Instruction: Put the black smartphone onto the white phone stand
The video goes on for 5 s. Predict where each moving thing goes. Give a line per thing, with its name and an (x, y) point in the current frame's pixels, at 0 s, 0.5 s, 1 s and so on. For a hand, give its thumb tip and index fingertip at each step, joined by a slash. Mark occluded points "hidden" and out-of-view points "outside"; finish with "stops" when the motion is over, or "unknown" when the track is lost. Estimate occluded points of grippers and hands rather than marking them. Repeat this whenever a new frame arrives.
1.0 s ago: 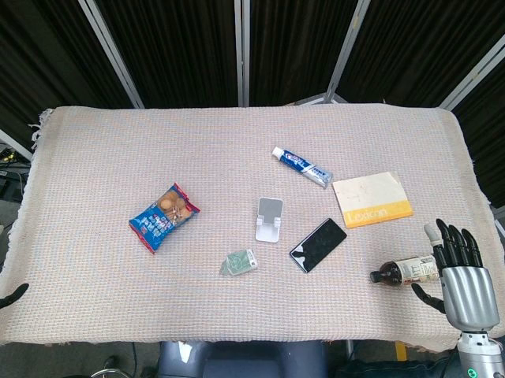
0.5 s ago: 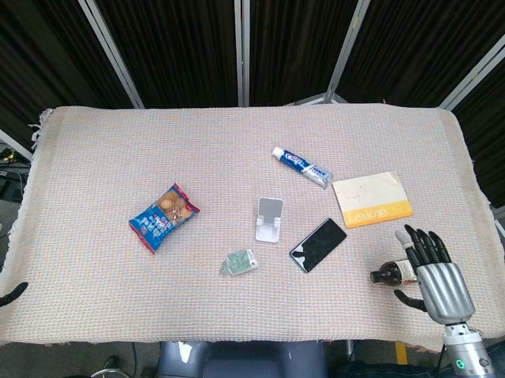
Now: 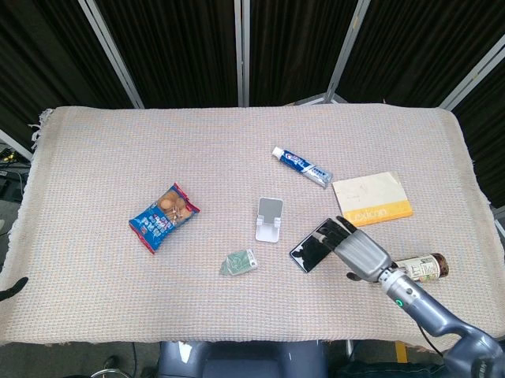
black smartphone: (318, 245) (318, 245) (318, 245) (318, 245) (317, 233) (300, 198) (268, 193) (267, 198) (275, 201) stops
right robot hand: (349, 276)/(314, 234) (328, 259)/(297, 235) (325, 257)/(294, 239) (323, 255)/(297, 243) (324, 243)/(295, 236) (311, 209)/(271, 213) (282, 199)/(244, 202) (282, 201)/(245, 204) (290, 204)/(254, 207) stops
left robot hand: (26, 279)/(0, 223) (29, 277)/(6, 221) (30, 276)/(9, 220) (32, 276)/(13, 220) (32, 276)/(12, 220) (32, 274)/(10, 218) (26, 273)/(2, 218) (25, 273)/(1, 218) (26, 273)/(4, 218) stops

